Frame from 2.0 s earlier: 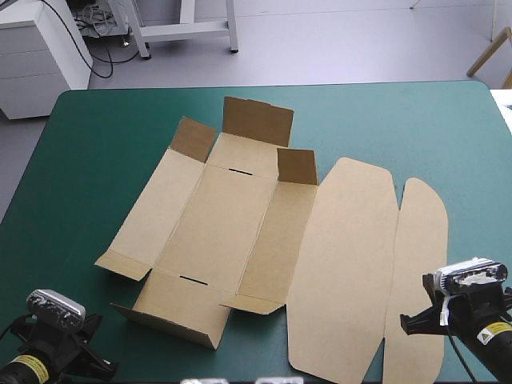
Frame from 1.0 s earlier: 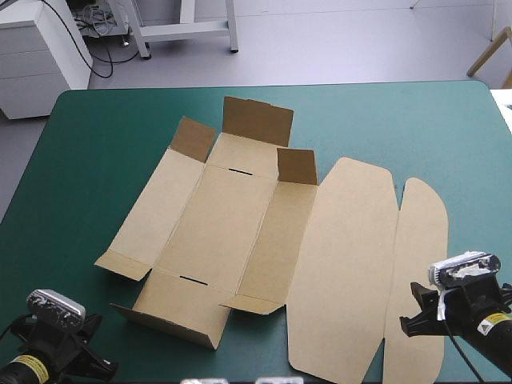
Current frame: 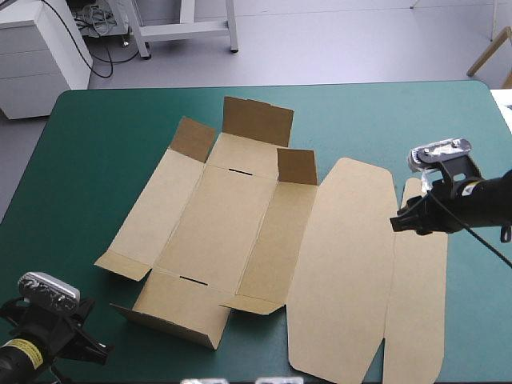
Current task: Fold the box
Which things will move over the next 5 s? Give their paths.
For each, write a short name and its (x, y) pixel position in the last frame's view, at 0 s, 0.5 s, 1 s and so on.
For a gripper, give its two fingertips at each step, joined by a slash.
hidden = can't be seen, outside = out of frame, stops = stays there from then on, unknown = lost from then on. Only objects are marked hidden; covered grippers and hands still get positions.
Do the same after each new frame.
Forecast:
brown cardboard box: (288, 246) (288, 246) (288, 246) (288, 246) (288, 246) (288, 246) (286, 242) (283, 236) (277, 234) (273, 239) (270, 247)
left gripper: (77, 310)/(86, 316) (88, 291)/(97, 296) (99, 272)/(107, 276) (104, 265)/(111, 269) stops
right gripper: (400, 218)/(416, 201) (361, 193)/(373, 176) (323, 168)/(330, 151) (304, 162)/(309, 146) (297, 168)/(304, 153) (291, 174)/(298, 160) (288, 175)/(292, 168) (288, 169)/(290, 165) (279, 167)/(280, 163) (266, 174)/(266, 170) (258, 180)/(257, 173)

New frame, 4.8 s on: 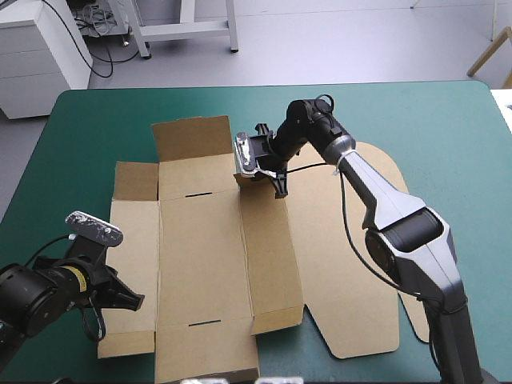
left gripper: (104, 270)/(111, 274) (103, 269)/(110, 273) (101, 268)/(109, 272) (100, 268)/(107, 272) (100, 259)/(107, 263) (105, 233)/(113, 239) (109, 207)/(118, 214) (96, 192)/(105, 201) (54, 195)/(62, 206) (61, 206)/(56, 220) (93, 230)/(76, 246)
right gripper: (258, 181)/(257, 177) (258, 180)/(256, 168) (256, 163)/(258, 146) (269, 123)/(278, 107) (313, 119)/(323, 105) (361, 157)/(372, 143) (409, 196)/(420, 181) (438, 219)/(450, 203) (438, 217)/(450, 202) (435, 215)/(447, 200) (432, 214)/(444, 199)

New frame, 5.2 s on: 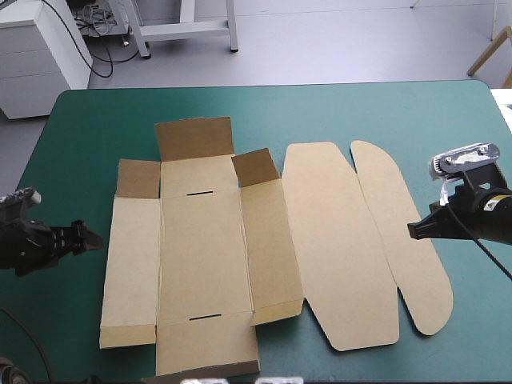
brown cardboard box: (270, 246) (270, 246) (271, 246) (271, 246) (273, 245) (276, 244) (279, 244) (287, 244) stops
left gripper: (102, 241)/(84, 258) (132, 275)/(111, 289) (146, 276)/(125, 293) (155, 269)/(133, 286) (167, 274)/(143, 291) (168, 281)/(149, 295) (164, 286)/(152, 295) (156, 286)/(153, 289) (151, 282)/(148, 285) (152, 267)/(149, 269) (159, 226)/(156, 227)
right gripper: (432, 214)/(444, 199) (432, 214)/(444, 199) (431, 214)/(443, 199) (431, 214)/(443, 199) (430, 214)/(442, 199) (430, 214)/(442, 199) (430, 214)/(442, 199) (430, 214)/(442, 199) (430, 214)/(442, 199) (432, 210)/(443, 196) (435, 200)/(443, 188)

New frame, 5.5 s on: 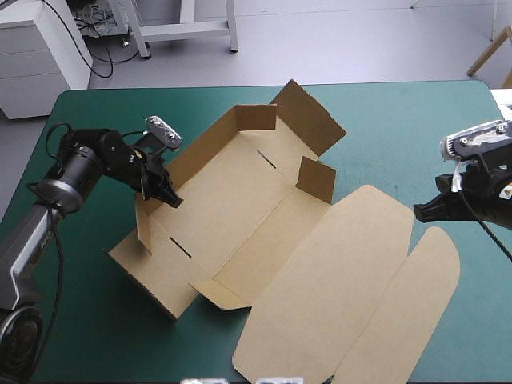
brown cardboard box: (290, 245) (289, 239) (292, 247) (282, 266) (282, 265) (282, 262) stops
left gripper: (166, 186)/(163, 185) (193, 148)/(192, 145) (229, 148)/(229, 144) (227, 170)/(227, 166) (234, 172)/(234, 168) (235, 167)/(235, 163) stops
right gripper: (438, 190)/(444, 180) (446, 182)/(449, 175) (448, 182)/(451, 175) (449, 181)/(452, 174) (444, 179)/(447, 172) (418, 161)/(420, 155) (402, 143)/(404, 138) (386, 125)/(388, 120) (372, 111)/(374, 106) (374, 139)/(376, 134) (371, 164)/(372, 160)

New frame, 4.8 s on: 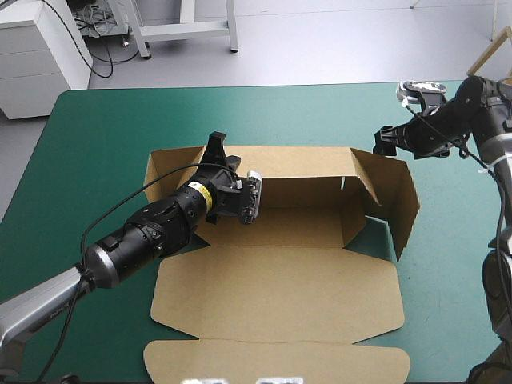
brown cardboard box: (281, 261) (276, 262) (274, 262) (274, 262) (274, 262) (271, 262) (269, 268) (270, 272) (273, 274) (275, 277) (276, 278)
left gripper: (235, 166)/(235, 162) (235, 166)/(235, 162) (235, 166)/(235, 162) (235, 166)/(235, 162) (235, 166)/(235, 162) (234, 166)/(234, 162) (230, 187)/(232, 163) (227, 216)/(232, 179) (225, 245)/(232, 204) (222, 273)/(232, 228) (173, 248)/(188, 223)
right gripper: (375, 154)/(377, 149) (366, 176)/(368, 172) (360, 192)/(361, 188) (349, 204)/(350, 200) (329, 213)/(331, 210) (327, 212)/(337, 203) (330, 205)/(339, 198) stops

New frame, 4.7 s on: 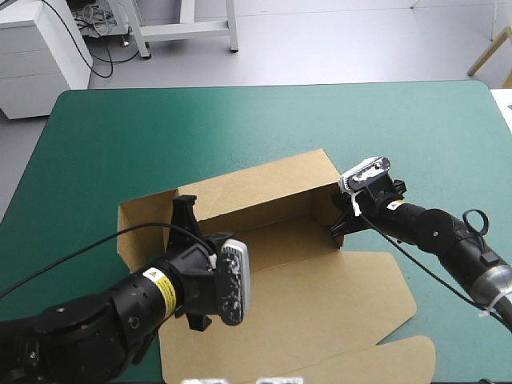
brown cardboard box: (276, 278) (276, 278) (276, 278) (277, 277) (282, 266) (287, 263) (291, 266) (291, 262) (291, 256) stops
left gripper: (222, 282)/(232, 235) (152, 233)/(168, 218) (83, 185)/(106, 201) (70, 177)/(85, 198) (67, 173)/(80, 196) stops
right gripper: (330, 202)/(335, 198) (330, 202)/(335, 198) (330, 202)/(335, 198) (330, 200)/(336, 196) (342, 184)/(348, 180) (342, 173)/(348, 170) (335, 166)/(341, 163) (339, 149)/(348, 143) (344, 131)/(357, 121) (344, 122)/(354, 112) (320, 139)/(325, 134)

